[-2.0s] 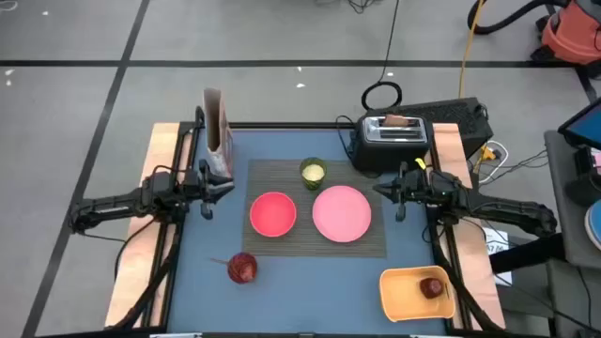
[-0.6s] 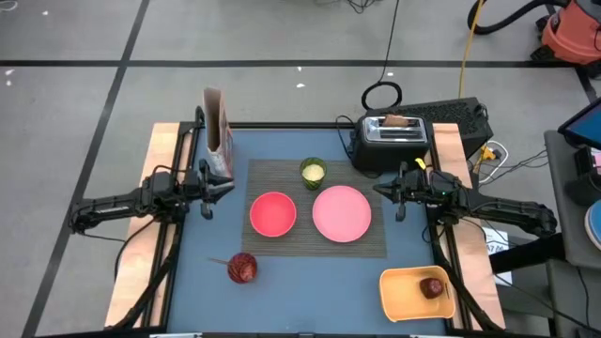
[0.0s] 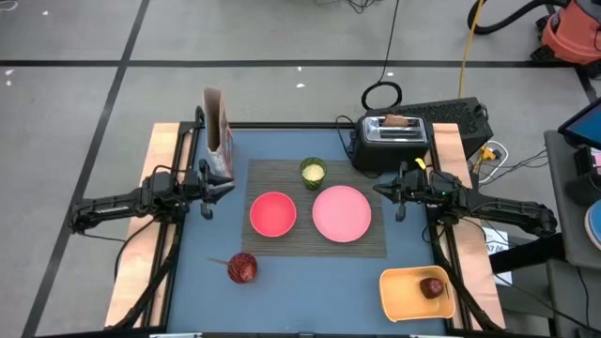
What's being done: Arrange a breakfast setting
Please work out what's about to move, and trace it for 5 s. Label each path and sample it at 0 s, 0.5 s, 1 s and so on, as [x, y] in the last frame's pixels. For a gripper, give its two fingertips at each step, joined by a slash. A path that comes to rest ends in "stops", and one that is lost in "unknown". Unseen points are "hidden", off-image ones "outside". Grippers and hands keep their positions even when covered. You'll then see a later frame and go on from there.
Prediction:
robot's left gripper: [234, 180]/[235, 187] [234, 180]/[235, 186] [234, 179]/[234, 186] [234, 196]/[232, 202] [232, 197]/[229, 203] [229, 182]/[218, 202] [207, 166]/[195, 191] [208, 148]/[206, 173] [199, 141]/[208, 161] [203, 150]/[215, 167] [210, 150]/[225, 166]

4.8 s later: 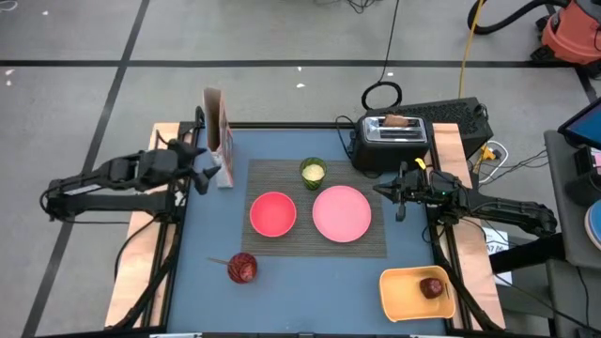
orange cereal box: [219, 140] [219, 140] [217, 140] [221, 141] [224, 141] [228, 142] [240, 140] [253, 138] [265, 136] [273, 134] [300, 135]
robot's left gripper: [208, 150]/[222, 166] [208, 147]/[226, 161] [208, 145]/[226, 159] [208, 145]/[226, 158] [213, 148]/[221, 155] [216, 150]/[218, 152] [222, 147]/[222, 147] [233, 137]/[233, 137] [240, 146]/[240, 146] [250, 145]/[250, 145] [271, 148]/[271, 148]
robot's right gripper: [372, 190]/[372, 190] [372, 190]/[372, 190] [372, 190]/[372, 190] [372, 190]/[372, 190] [372, 190]/[372, 190] [372, 190]/[372, 190] [372, 190]/[372, 190] [375, 183]/[375, 183] [382, 176]/[382, 165] [381, 178]/[380, 164] [378, 184]/[375, 168]

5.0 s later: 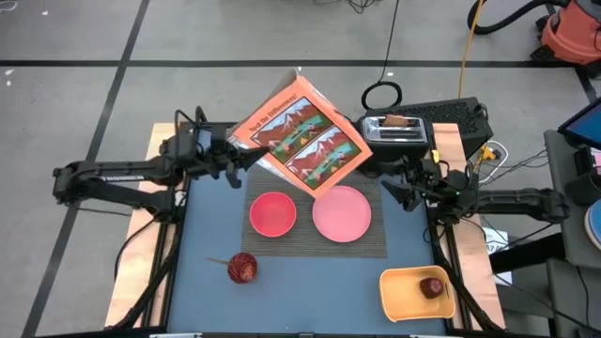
orange cereal box: [300, 135] [307, 140] [307, 140] [307, 143] [307, 144] [308, 145] [308, 146] [311, 164] [314, 183] [316, 191] [316, 191]
robot's left gripper: [271, 148]/[271, 148] [274, 152]/[274, 152] [273, 152]/[273, 152] [273, 154]/[273, 154] [273, 154]/[273, 154] [275, 155]/[275, 157] [277, 157]/[277, 166] [259, 166]/[260, 176] [246, 180]/[247, 189] stops
robot's right gripper: [378, 184]/[375, 168] [362, 194]/[359, 175] [345, 196]/[343, 176] [335, 199]/[331, 178] [332, 196]/[328, 179] [331, 195]/[328, 181] [332, 196]/[330, 182] [342, 199]/[340, 185] [351, 208]/[350, 195] [357, 217]/[354, 205] [359, 218]/[355, 205]

